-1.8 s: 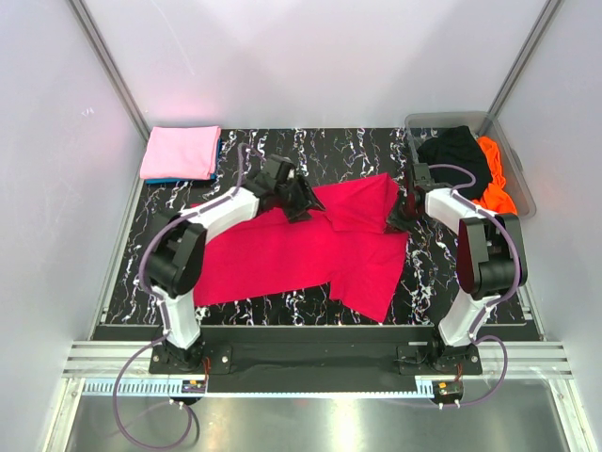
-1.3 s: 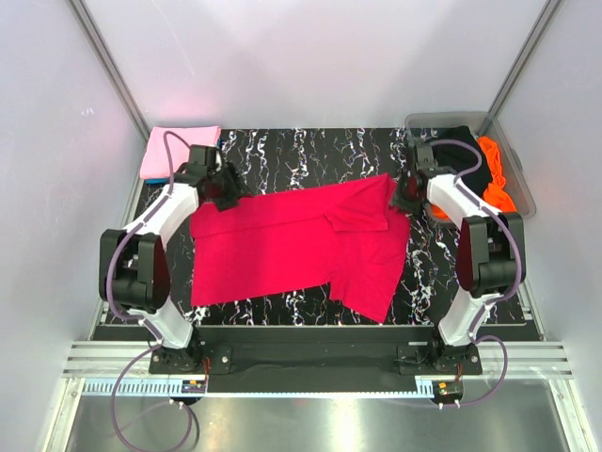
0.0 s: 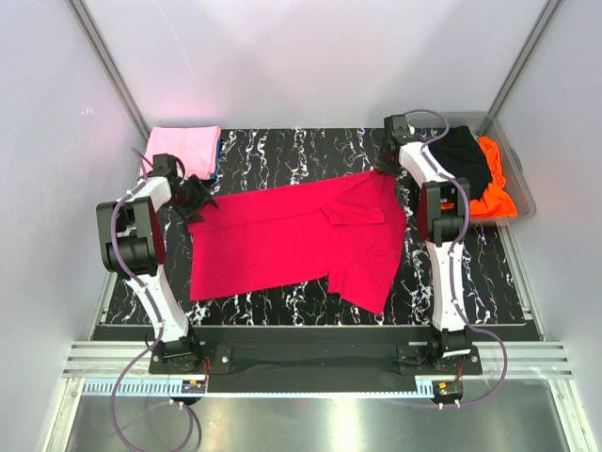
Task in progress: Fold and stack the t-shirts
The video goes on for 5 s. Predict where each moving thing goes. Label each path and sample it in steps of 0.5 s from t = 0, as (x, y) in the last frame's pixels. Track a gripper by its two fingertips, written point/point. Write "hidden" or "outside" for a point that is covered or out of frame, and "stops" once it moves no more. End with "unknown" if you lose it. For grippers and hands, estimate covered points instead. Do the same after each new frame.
robot's left gripper: (203, 219)/(217, 207) (197, 231)/(215, 219) (189, 299)/(202, 283) (183, 301)/(191, 289) (188, 300)/(194, 291) (193, 296)/(194, 295) (194, 295)/(194, 295) (194, 295)/(194, 295) (194, 294)/(194, 294) (193, 295)/(193, 295) (188, 284)/(188, 284)
robot's right gripper: (379, 173)/(380, 173) (382, 169)/(395, 173) (356, 235)/(370, 238) (372, 249)/(386, 255) (375, 249)/(388, 256) (386, 260)/(397, 270) (389, 273)/(399, 282) (385, 282)/(394, 289) (390, 287)/(390, 287) (391, 279)/(391, 279) (387, 244)/(387, 244)

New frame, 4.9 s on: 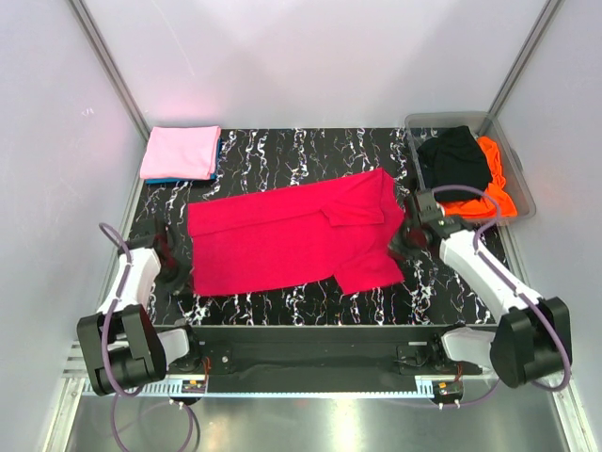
red t-shirt: (301, 235) (298, 220) stops
robot's left gripper: (190, 290)/(190, 290) (183, 255)/(183, 255) (187, 238)/(187, 238) (187, 236)/(189, 235) (168, 230)/(187, 216) (202, 238)/(213, 232) (204, 244)/(215, 239) (205, 250)/(215, 245) (203, 251)/(215, 244) (216, 234)/(229, 228) (218, 245)/(233, 240)
robot's right gripper: (388, 253)/(388, 253) (376, 207)/(376, 207) (371, 190)/(371, 190) (372, 188)/(372, 188) (377, 181)/(386, 185) (311, 213)/(311, 213) (315, 224)/(315, 224) (315, 214)/(315, 214) (314, 215)/(314, 215) (313, 194)/(319, 195) (323, 215)/(329, 216)

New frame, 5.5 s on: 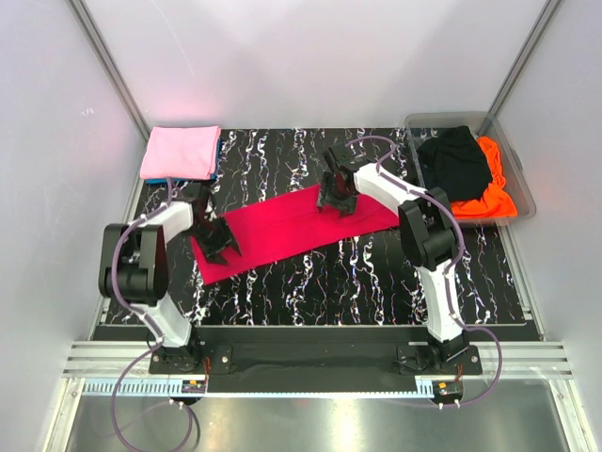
red t-shirt: (295, 225) (295, 238) (293, 239) (292, 233) (297, 229) (311, 229) (317, 229) stops
robot's left gripper: (227, 264)/(240, 255) (239, 298)/(258, 286) (234, 263)/(261, 250) (232, 255)/(261, 250) (241, 269)/(270, 266) (282, 295)/(310, 287) (303, 289)/(329, 280) (277, 290)/(304, 284) (261, 297)/(279, 292) (261, 305)/(276, 300) (267, 307)/(282, 302)
robot's right gripper: (322, 212)/(340, 216) (332, 203)/(357, 214) (332, 207)/(357, 217) (321, 181)/(347, 183) (316, 178)/(341, 177) (305, 175)/(329, 172) (306, 170)/(330, 168) (322, 148)/(349, 153) (348, 277)/(365, 284) (349, 306)/(357, 311) (346, 309)/(355, 315)

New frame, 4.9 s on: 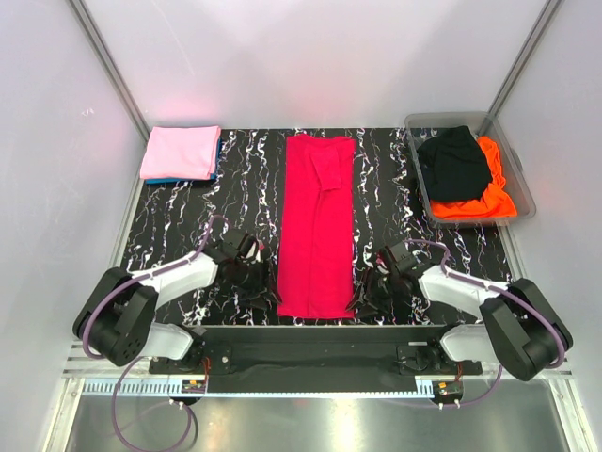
red t-shirt: (317, 229) (317, 229) (317, 229) (317, 229) (316, 229) (317, 213) (316, 201) stops
robot's left gripper: (266, 307)/(281, 302) (273, 310)/(285, 305) (275, 312)/(282, 310) (278, 314)/(278, 314) (278, 320)/(278, 320) (291, 252)/(291, 252) (287, 211)/(287, 211) (289, 198)/(289, 198) (278, 193)/(287, 185) (281, 210)/(290, 206) (284, 238)/(292, 234)
robot's right gripper: (347, 310)/(356, 315) (341, 308)/(349, 313) (346, 312)/(350, 315) (352, 316)/(352, 316) (354, 317)/(354, 317) (349, 267)/(349, 267) (345, 210)/(345, 210) (348, 202)/(348, 202) (351, 188)/(355, 192) (353, 210)/(357, 213) (335, 237)/(335, 237)

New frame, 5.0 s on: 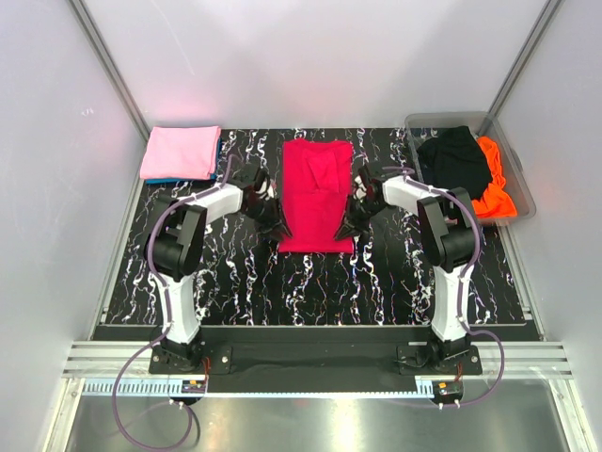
red t-shirt: (316, 197) (313, 220) (310, 236) stops
robot's left gripper: (284, 240)/(291, 236) (280, 276)/(287, 273) (291, 257)/(299, 254) (294, 238)/(300, 234) (281, 243)/(286, 239) (274, 236)/(285, 229) (264, 307)/(274, 295) (273, 306)/(280, 294) (273, 305)/(278, 293) (276, 300)/(278, 292) (276, 298)/(278, 292)
robot's right gripper: (335, 239)/(336, 239) (343, 276)/(344, 276) (335, 255)/(337, 257) (318, 235)/(320, 236) (326, 236)/(328, 237) (344, 234)/(349, 239) (345, 284)/(356, 292) (345, 293)/(354, 302) (346, 288)/(352, 299) (346, 287)/(351, 297) (348, 290)/(350, 295)

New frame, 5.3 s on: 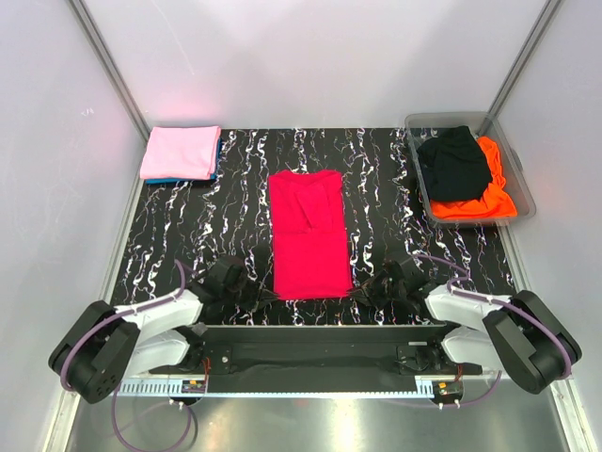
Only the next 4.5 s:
red t-shirt: (310, 236) (312, 244) (312, 254) (310, 257) (311, 247) (312, 242) (311, 236) (309, 226) stops
robot's left gripper: (277, 295)/(277, 295) (274, 297)/(274, 297) (268, 303)/(268, 303) (261, 307)/(261, 307) (275, 245)/(275, 245) (273, 215)/(273, 215) (277, 200)/(277, 200) (280, 189)/(280, 189) (268, 176)/(278, 167) (296, 205)/(302, 202)
robot's right gripper: (349, 293)/(349, 293) (351, 299)/(351, 299) (349, 315)/(349, 315) (345, 318)/(345, 318) (351, 267)/(351, 267) (354, 235)/(354, 235) (351, 218)/(351, 218) (347, 203)/(348, 204) (359, 189)/(366, 194) (342, 202)/(343, 203)

